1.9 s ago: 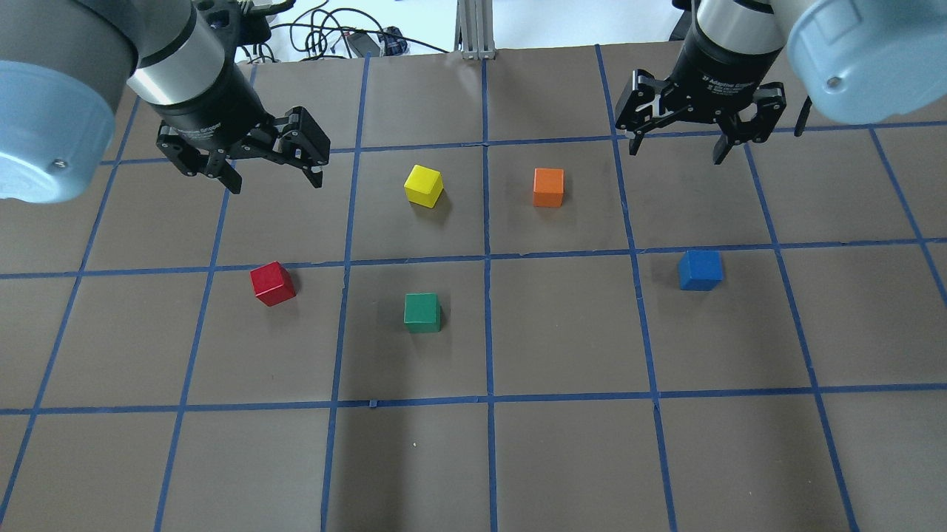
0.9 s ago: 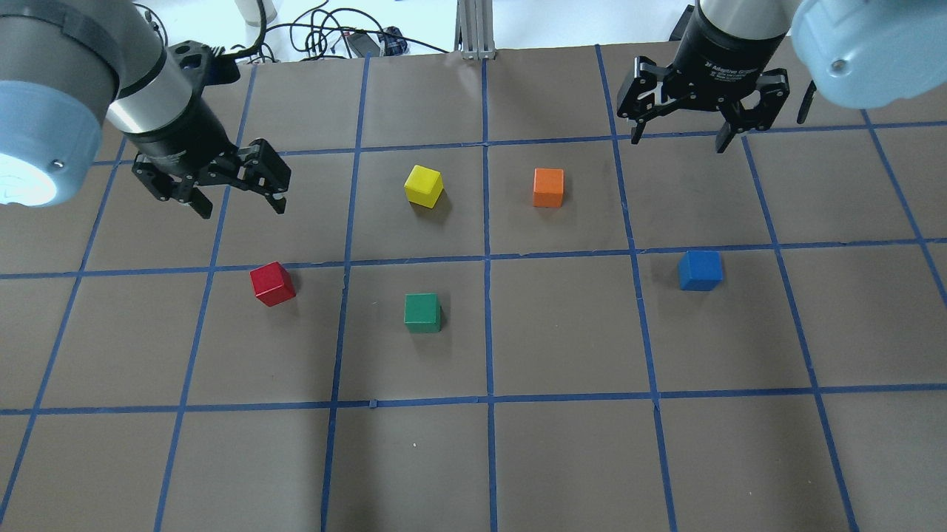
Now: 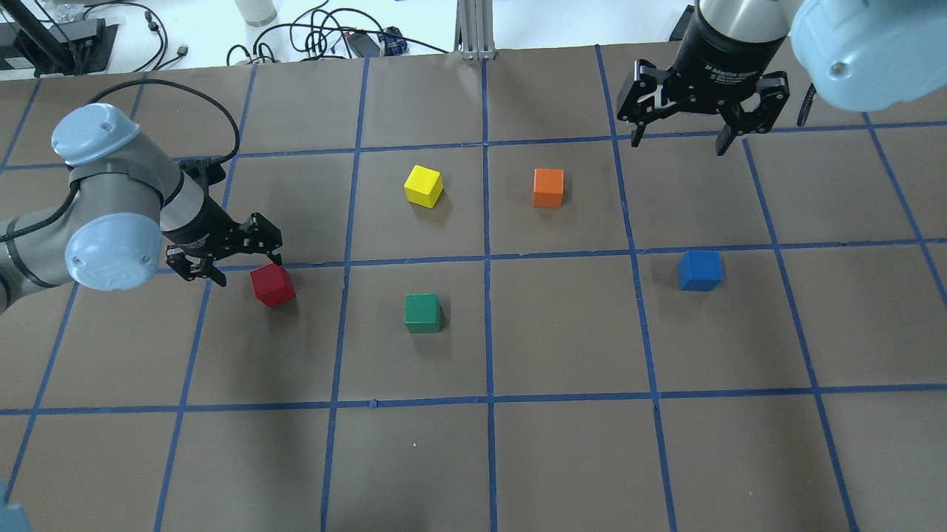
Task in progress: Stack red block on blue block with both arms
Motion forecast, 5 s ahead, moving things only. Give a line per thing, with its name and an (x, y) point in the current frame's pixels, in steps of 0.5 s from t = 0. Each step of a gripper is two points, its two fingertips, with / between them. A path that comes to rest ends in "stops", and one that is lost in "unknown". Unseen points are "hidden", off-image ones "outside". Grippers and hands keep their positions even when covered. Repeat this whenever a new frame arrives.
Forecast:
red block: (272, 284) (272, 284) (271, 285) (289, 245) (370, 222) (477, 236) (522, 263) (528, 275) stops
robot's left gripper: (225, 281)/(276, 262) (252, 284)/(300, 266) (250, 287)/(291, 275) (263, 255)/(294, 248) (347, 209)/(380, 204) (472, 241)/(505, 234) (505, 268)/(536, 261) (506, 276)/(547, 269) (441, 239)/(497, 230) (305, 194)/(366, 183) (262, 186)/(329, 174)
robot's right gripper: (638, 141)/(715, 149) (638, 142)/(715, 150) (638, 142)/(715, 150) (640, 142)/(717, 150) (643, 143)/(720, 150) (648, 141)/(726, 149) (651, 142)/(728, 150) (653, 142)/(730, 150) (644, 152)/(722, 159) (585, 221)/(656, 227) (507, 256)/(567, 262)

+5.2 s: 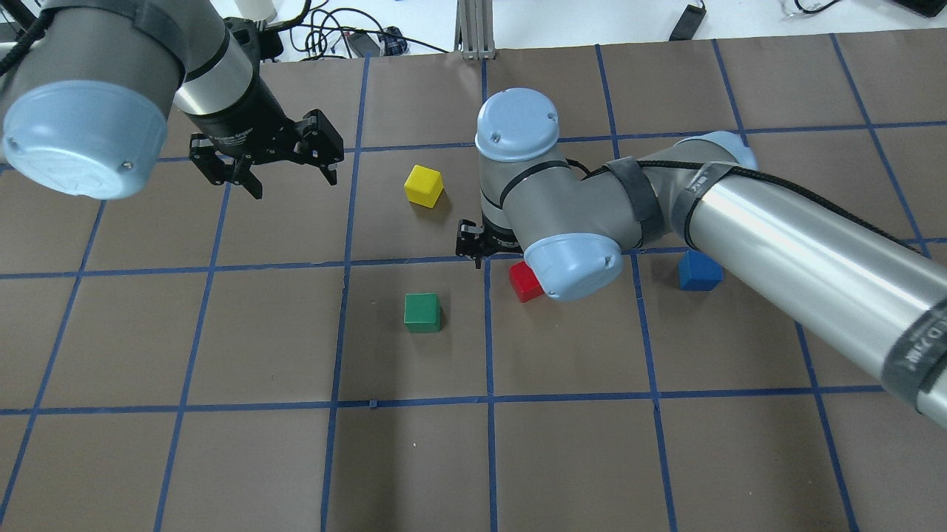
red block: (530, 278) (530, 278) (530, 278) (530, 278) (569, 263) (620, 243) (700, 223) (720, 229) (716, 243) (714, 247) (711, 250)
robot's left gripper: (264, 193)/(331, 180) (268, 212)/(335, 199) stops
robot's right gripper: (485, 262)/(541, 268) (485, 271)/(539, 266) (497, 278)/(549, 264) (504, 288)/(552, 274) (521, 281)/(551, 274) (581, 251)/(615, 247) (684, 224)/(722, 226) (707, 227)/(743, 229) (700, 244)/(735, 247) (698, 249)/(733, 251) (697, 251)/(731, 253)

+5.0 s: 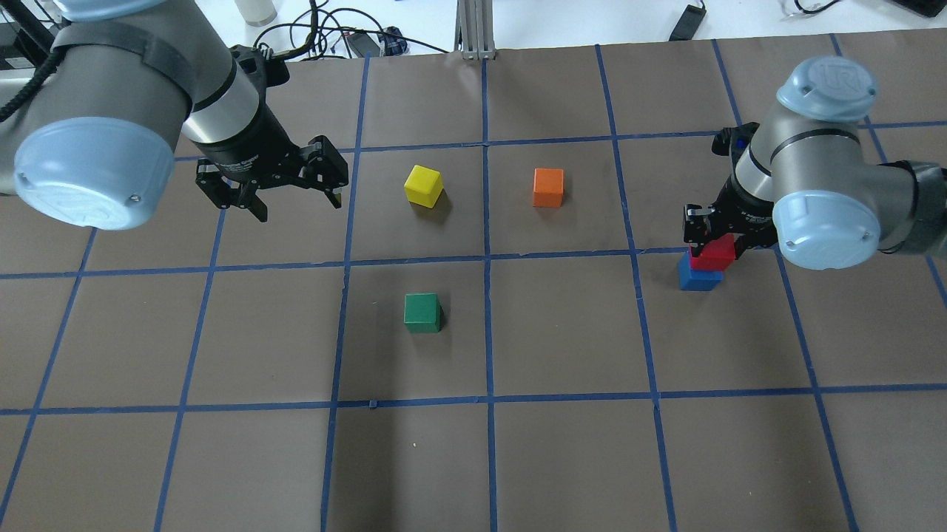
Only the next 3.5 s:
robot's left gripper: (269, 216)/(336, 203) (267, 216)/(335, 203) (267, 215)/(334, 203) (266, 210)/(334, 197) (261, 208)/(330, 195) (248, 185)/(318, 174) (262, 168)/(331, 163) (273, 170)/(341, 167)
robot's right gripper: (697, 251)/(731, 253) (694, 251)/(732, 253) (696, 230)/(744, 232) (679, 173)/(738, 174) (679, 162)/(752, 165) (663, 176)/(734, 182) stops

